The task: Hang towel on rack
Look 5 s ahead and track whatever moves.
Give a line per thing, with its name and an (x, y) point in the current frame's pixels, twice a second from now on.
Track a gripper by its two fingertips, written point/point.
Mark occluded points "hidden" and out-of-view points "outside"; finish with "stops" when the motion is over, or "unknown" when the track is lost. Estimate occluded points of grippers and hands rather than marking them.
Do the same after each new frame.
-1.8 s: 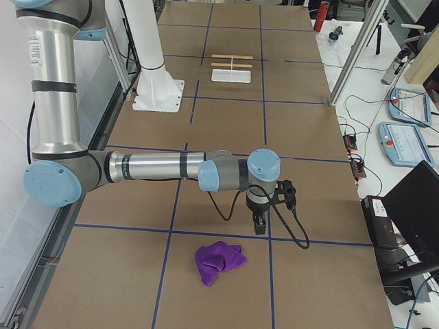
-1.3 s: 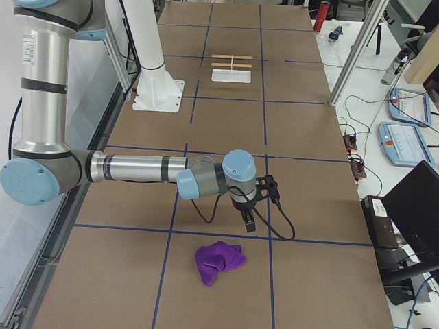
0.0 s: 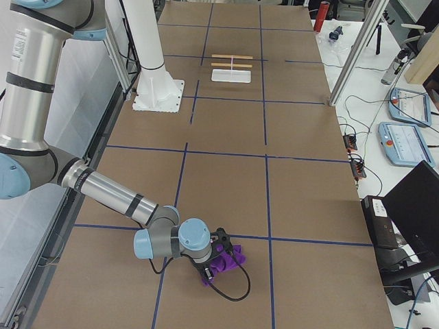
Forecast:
purple towel: (218, 260) (236, 247) (255, 223) (278, 174) (272, 144) (261, 116) (251, 89) (248, 80) (247, 77) (244, 75) (243, 76)
robot's left gripper: outside/(260, 2) outside/(260, 3) outside/(261, 2) (269, 7)/(262, 12) (269, 21)/(266, 23) (261, 39)/(264, 38) (252, 56)/(259, 55) (246, 64)/(255, 62) (243, 67)/(250, 65) stops
robot's right gripper: (202, 260)/(208, 274) (219, 255)/(219, 256) (262, 211)/(263, 212) (282, 164)/(282, 165) (279, 122)/(279, 123) (265, 98)/(265, 98) (251, 79)/(251, 79) (246, 68)/(246, 68) (245, 65)/(246, 66) (243, 63)/(244, 64) (242, 62)/(242, 62)

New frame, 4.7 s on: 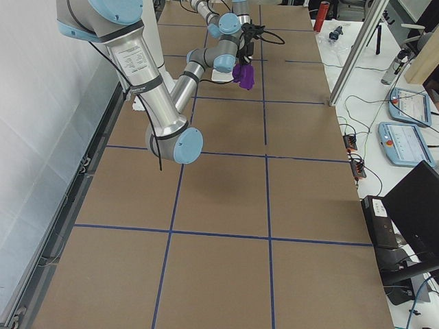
purple towel: (244, 75) (243, 77) (243, 78) (242, 78) (241, 76) (240, 72) (240, 65) stops
robot's left gripper: (244, 67)/(248, 66) (246, 66)/(246, 66) (247, 66)/(247, 66) (246, 65)/(246, 65) (243, 57)/(243, 57) (245, 46)/(245, 46) (242, 45)/(242, 45) (241, 45)/(241, 45) (242, 43)/(242, 44) (247, 30)/(243, 34) (254, 7)/(249, 13)
robot's right gripper: (242, 63)/(243, 63) (241, 62)/(242, 62) (240, 63)/(242, 64) (235, 66)/(244, 75) (241, 84)/(249, 96) (255, 114)/(267, 125) (262, 141)/(277, 153) (262, 152)/(279, 164) (261, 162)/(277, 176) (253, 191)/(265, 212) (240, 214)/(247, 238)

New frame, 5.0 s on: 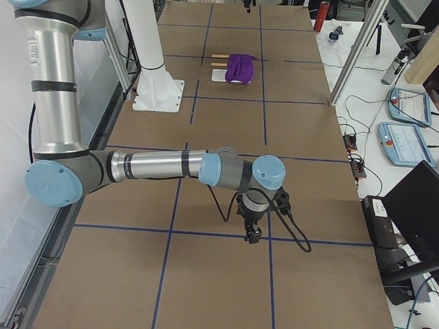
robot's left gripper: (254, 9)/(249, 15) outside outside stops

